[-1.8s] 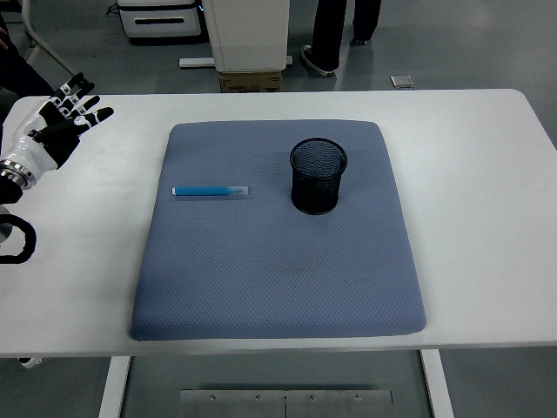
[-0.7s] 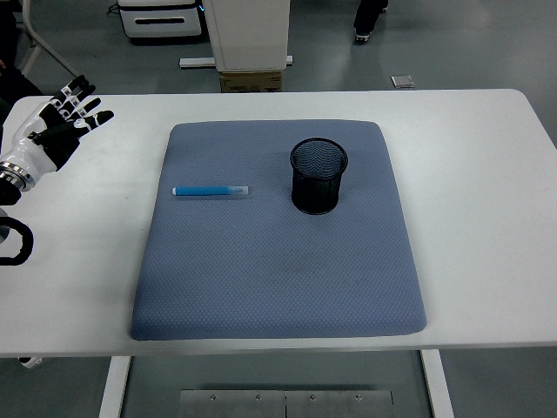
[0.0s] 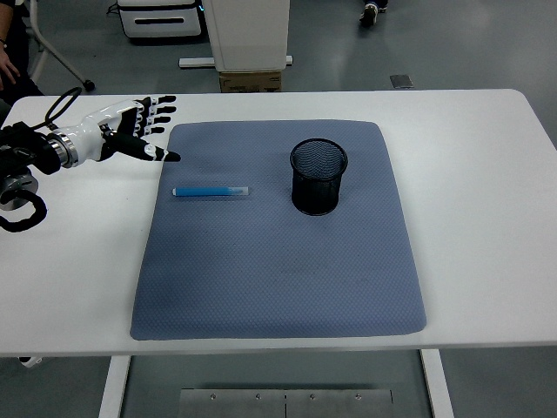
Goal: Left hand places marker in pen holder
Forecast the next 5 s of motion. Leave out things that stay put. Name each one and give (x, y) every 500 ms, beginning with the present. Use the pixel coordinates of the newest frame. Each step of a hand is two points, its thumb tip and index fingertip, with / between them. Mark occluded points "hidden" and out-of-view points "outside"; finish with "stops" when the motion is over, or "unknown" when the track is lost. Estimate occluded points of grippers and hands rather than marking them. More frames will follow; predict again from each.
black and white robot hand: (180, 159)/(176, 98) (202, 178)/(217, 117) (219, 195)/(251, 135) (216, 200)/(254, 146) (199, 204)/(241, 154) (190, 217)/(233, 170) (196, 218)/(241, 174) (199, 222)/(246, 179) (201, 215)/(239, 184) (203, 206)/(230, 187) (212, 204)/(234, 191)

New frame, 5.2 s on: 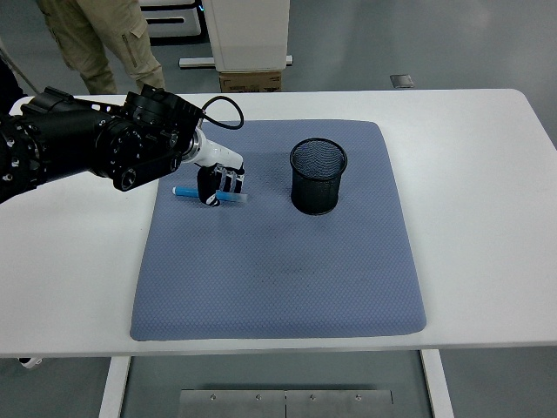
blue marker with clear cap: (210, 194) (209, 196) (209, 197) (209, 197) (211, 197) (212, 197) (213, 194) (218, 183) (229, 164) (247, 143) (280, 126)
black and white robot hand: (217, 205)/(237, 193) (218, 204)/(235, 195) (219, 206)/(233, 199) (220, 206)/(234, 199) (221, 205)/(237, 199) (223, 205)/(237, 199) (223, 203)/(236, 200) (229, 192)/(242, 188) (241, 172)/(254, 168) (258, 150)/(272, 144) (291, 131)/(305, 124)

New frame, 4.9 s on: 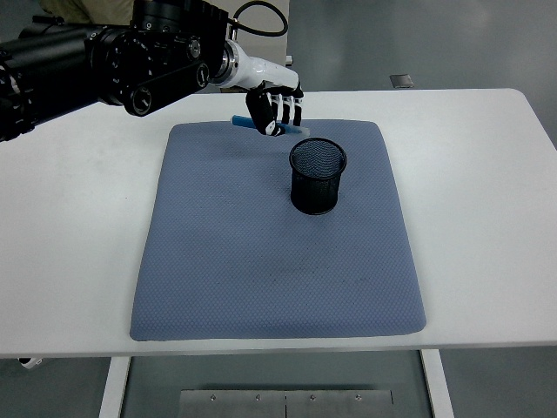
blue marker with clear cap: (271, 126) (305, 125) (328, 124) (341, 127) (344, 135) (334, 153) (321, 170) stops
black and white robot hand: (282, 132)/(297, 125) (316, 129)/(330, 120) (335, 126)/(354, 114) (346, 126)/(366, 112) (346, 134)/(366, 117) (349, 145)/(371, 111) (332, 142)/(351, 80) (284, 117)/(289, 46) (214, 102)/(196, 41) (161, 101)/(134, 59) (113, 116)/(85, 82)

